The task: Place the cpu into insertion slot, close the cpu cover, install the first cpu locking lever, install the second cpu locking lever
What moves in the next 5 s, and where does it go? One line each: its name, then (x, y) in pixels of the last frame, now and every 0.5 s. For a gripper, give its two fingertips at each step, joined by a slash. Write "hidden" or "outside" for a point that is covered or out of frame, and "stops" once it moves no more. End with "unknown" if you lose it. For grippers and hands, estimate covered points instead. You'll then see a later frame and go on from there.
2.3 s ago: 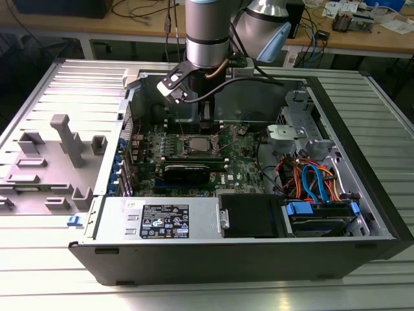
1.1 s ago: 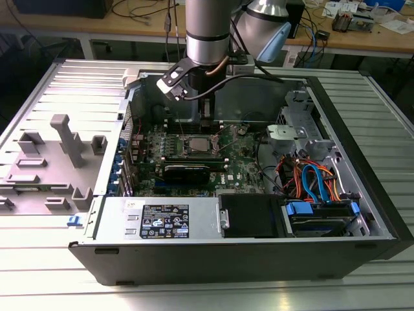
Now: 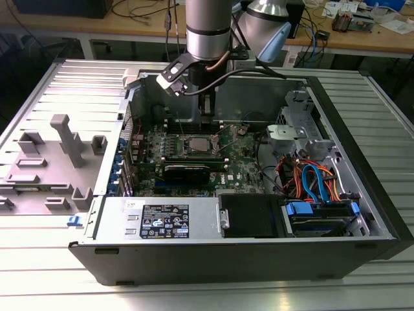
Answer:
gripper: (206, 128)/(206, 128) (206, 128)/(206, 127) (206, 127)/(206, 127) (207, 127)/(207, 127) (210, 127)/(210, 127) (213, 128)/(213, 127) (216, 128)/(215, 127) (218, 128)/(218, 127) stops

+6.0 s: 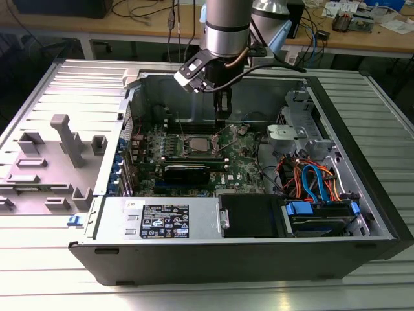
gripper: (220, 126)/(220, 126) (221, 126)/(221, 126) (224, 126)/(224, 126) (227, 126)/(227, 126) (230, 126)/(230, 126) (232, 126)/(232, 126) (234, 126)/(234, 126) (235, 126)/(235, 126) (239, 126)/(239, 126) stops

